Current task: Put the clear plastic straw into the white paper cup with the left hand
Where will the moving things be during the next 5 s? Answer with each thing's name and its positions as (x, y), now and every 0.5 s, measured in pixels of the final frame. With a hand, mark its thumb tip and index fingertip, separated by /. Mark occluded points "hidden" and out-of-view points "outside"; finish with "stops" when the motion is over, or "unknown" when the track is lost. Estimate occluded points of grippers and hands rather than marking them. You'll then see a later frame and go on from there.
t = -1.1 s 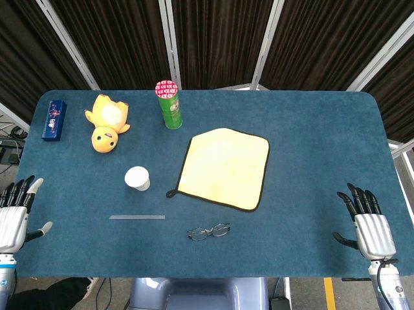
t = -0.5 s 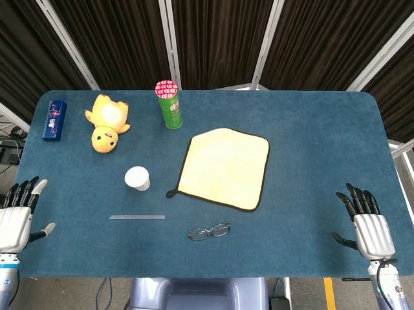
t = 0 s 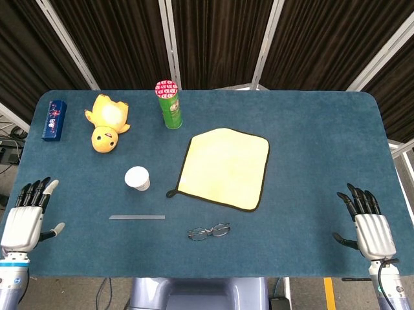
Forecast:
clear plastic straw: (137, 217) (137, 217) (137, 217) (137, 217) (137, 217) (137, 217) (138, 212) (135, 199) (129, 183) (125, 171) (130, 172)
left robot hand: (63, 224)/(57, 181) (90, 221)/(91, 203) (117, 218)/(118, 209) (134, 222)/(137, 212) (140, 222)/(142, 213) (139, 220)/(142, 213) (140, 215)/(142, 208) (138, 202)/(140, 196) (133, 185)/(134, 179) (126, 171)/(126, 164) (131, 172)/(131, 166)

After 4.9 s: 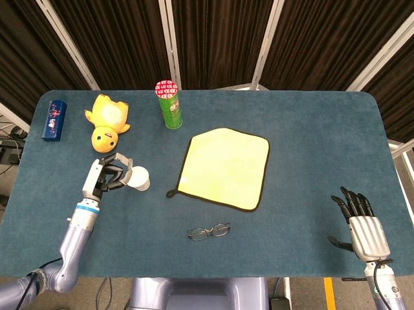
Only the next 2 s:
clear plastic straw: (129, 172) (133, 173) (144, 167) stops
left robot hand: (131, 172)/(130, 165) (134, 174)/(133, 167) (135, 180)/(133, 168) (122, 183)/(119, 167) (83, 208)/(77, 171)

